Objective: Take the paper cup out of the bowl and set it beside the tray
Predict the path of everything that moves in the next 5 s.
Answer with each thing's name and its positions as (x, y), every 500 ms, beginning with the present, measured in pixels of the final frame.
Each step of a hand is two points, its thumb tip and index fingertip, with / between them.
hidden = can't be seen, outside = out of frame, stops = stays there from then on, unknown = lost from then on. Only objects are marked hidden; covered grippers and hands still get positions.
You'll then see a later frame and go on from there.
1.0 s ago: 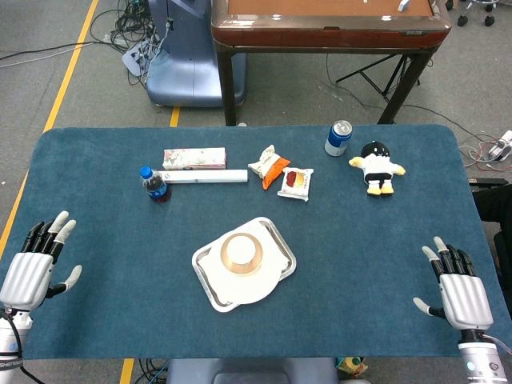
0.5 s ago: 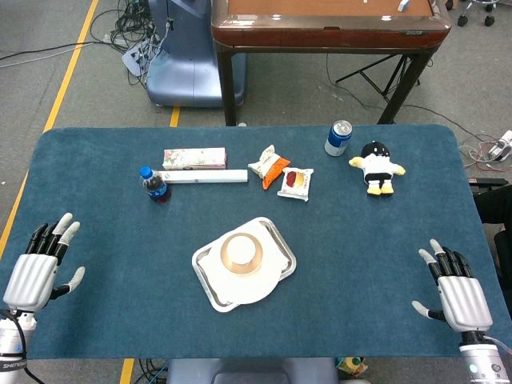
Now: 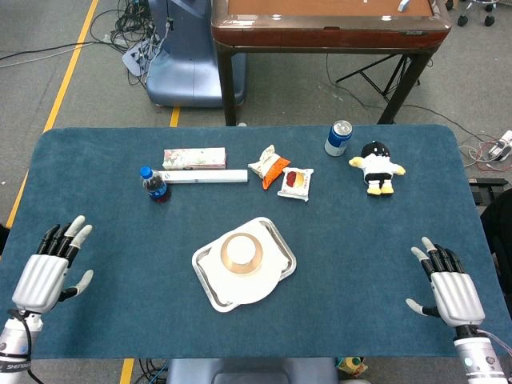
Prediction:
left robot hand: (91, 270)/(90, 226) (143, 269)/(157, 227) (181, 280)/(200, 246) (206, 287)/(225, 258) (219, 281)/(239, 254) (229, 279)/(249, 254) (229, 271)/(245, 248) (227, 270)/(240, 250) (226, 270)/(232, 259) (226, 270)/(228, 261) (225, 270)/(227, 262)
right robot hand: (407, 300)/(413, 248) (407, 298)/(413, 246) (410, 296)/(415, 245) (410, 296)/(415, 246) (412, 294)/(419, 244) (413, 292)/(421, 243) stops

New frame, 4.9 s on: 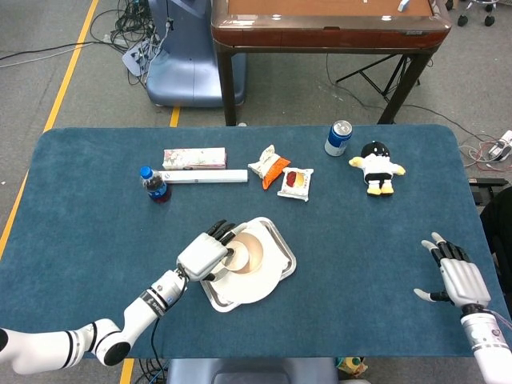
white paper cup: (235, 255) (234, 255) (231, 254) (224, 244) (210, 239) (208, 230) stops
left robot hand: (225, 270)/(227, 262) (224, 270)/(226, 262) (223, 269)/(225, 261) (218, 260)/(218, 252) (209, 255)/(208, 247) (207, 245)/(208, 238) (206, 244)/(206, 237) (209, 246)/(209, 238) (209, 246)/(213, 233) (199, 243)/(207, 225) (149, 244)/(156, 211)
right robot hand: (414, 290)/(422, 242) (414, 290)/(422, 241) (414, 289)/(422, 241) (413, 290)/(420, 241) (411, 290)/(419, 242) (410, 289)/(418, 242) (411, 289)/(418, 242) (412, 288)/(419, 242) (411, 289)/(417, 242) (409, 290)/(415, 242) (404, 294)/(409, 244)

